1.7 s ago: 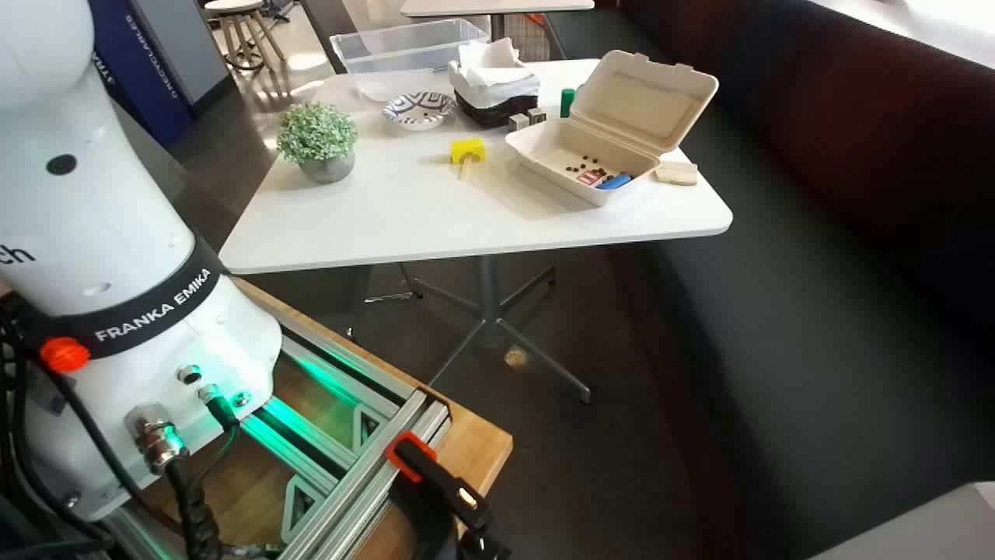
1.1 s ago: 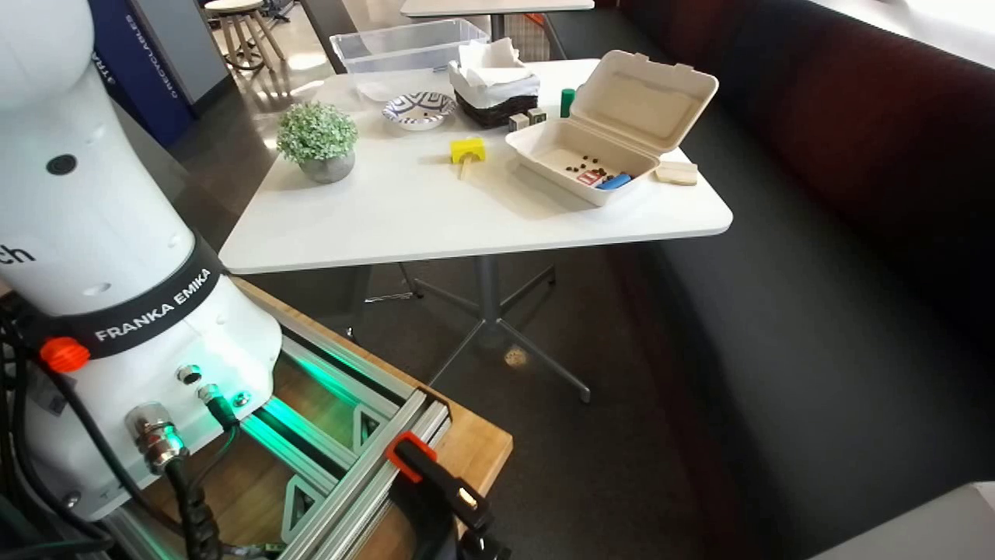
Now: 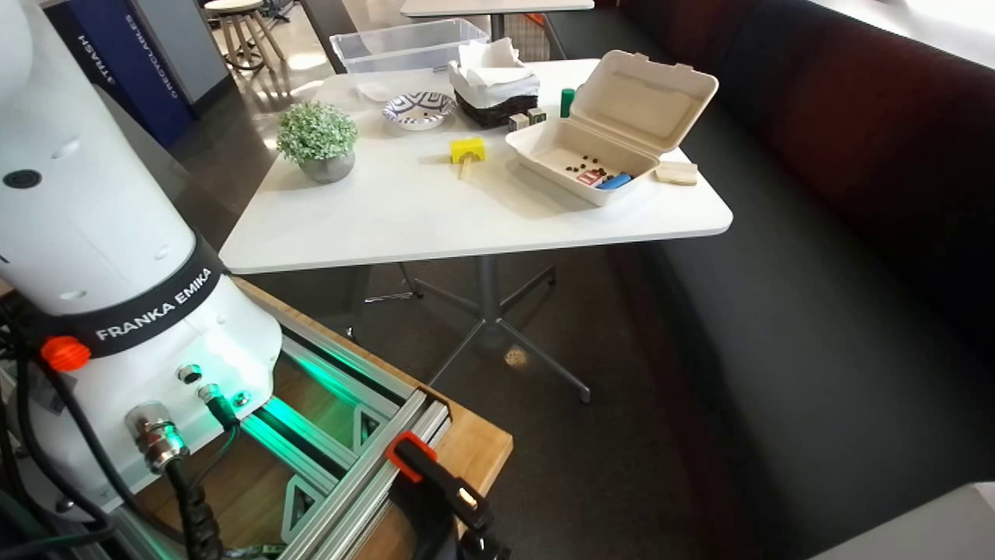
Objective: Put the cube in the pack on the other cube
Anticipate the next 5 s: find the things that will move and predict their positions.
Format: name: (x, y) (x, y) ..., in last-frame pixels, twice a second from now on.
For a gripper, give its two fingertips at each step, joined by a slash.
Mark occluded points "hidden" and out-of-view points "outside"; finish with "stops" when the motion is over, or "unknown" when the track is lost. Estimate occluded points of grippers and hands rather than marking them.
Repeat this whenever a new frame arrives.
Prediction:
gripper: outside outside outside (592, 53)/(550, 38) (628, 113)/(587, 97) (629, 141)/(590, 125) (626, 152)/(586, 135) (614, 176)/(574, 160) (605, 182)/(572, 169) (595, 181)/(570, 170) (596, 181)/(572, 171)

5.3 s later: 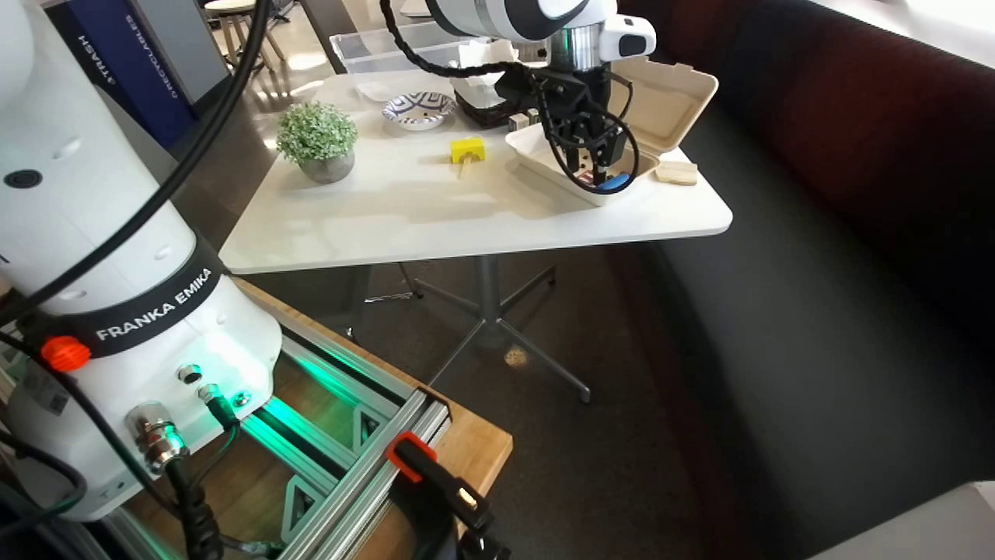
red and white letter cube: (588, 180) (587, 180) (584, 172) (577, 152) (553, 126) (533, 99) (524, 71) (522, 57) (525, 67) (526, 81) (527, 96)
gripper: (598, 182)/(574, 172) (597, 186)/(577, 177) (594, 186)/(579, 180) (585, 155)/(569, 149) (546, 111)/(530, 107) (546, 111)/(529, 106) (538, 65)/(521, 62) (532, 60)/(516, 58) (536, 66)/(520, 64) (536, 84)/(520, 82) (537, 99)/(522, 97)

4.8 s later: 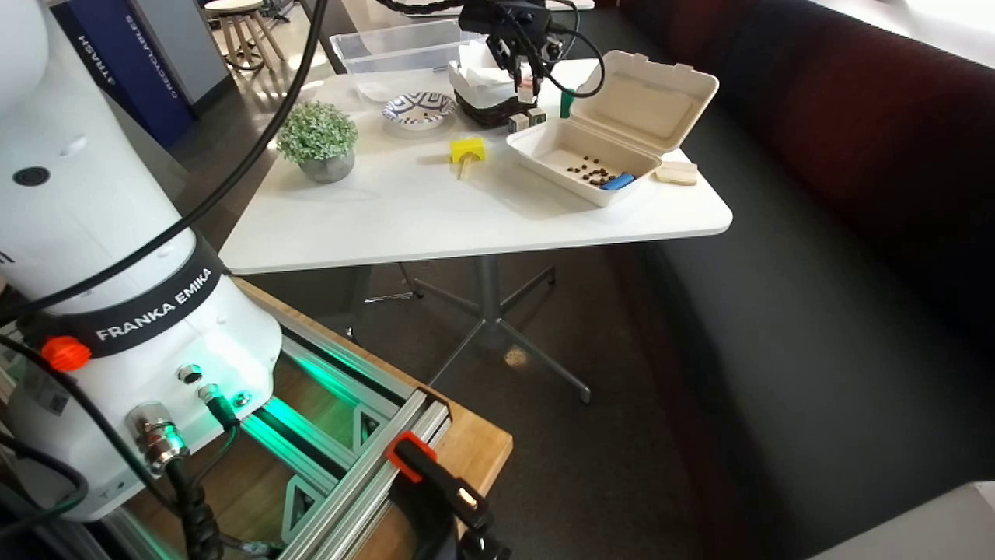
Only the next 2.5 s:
gripper: (536, 93)/(520, 91) (538, 106)/(523, 104) (536, 108)/(521, 106) (544, 107)/(513, 101) (552, 83)/(509, 79) (555, 21)/(508, 24)

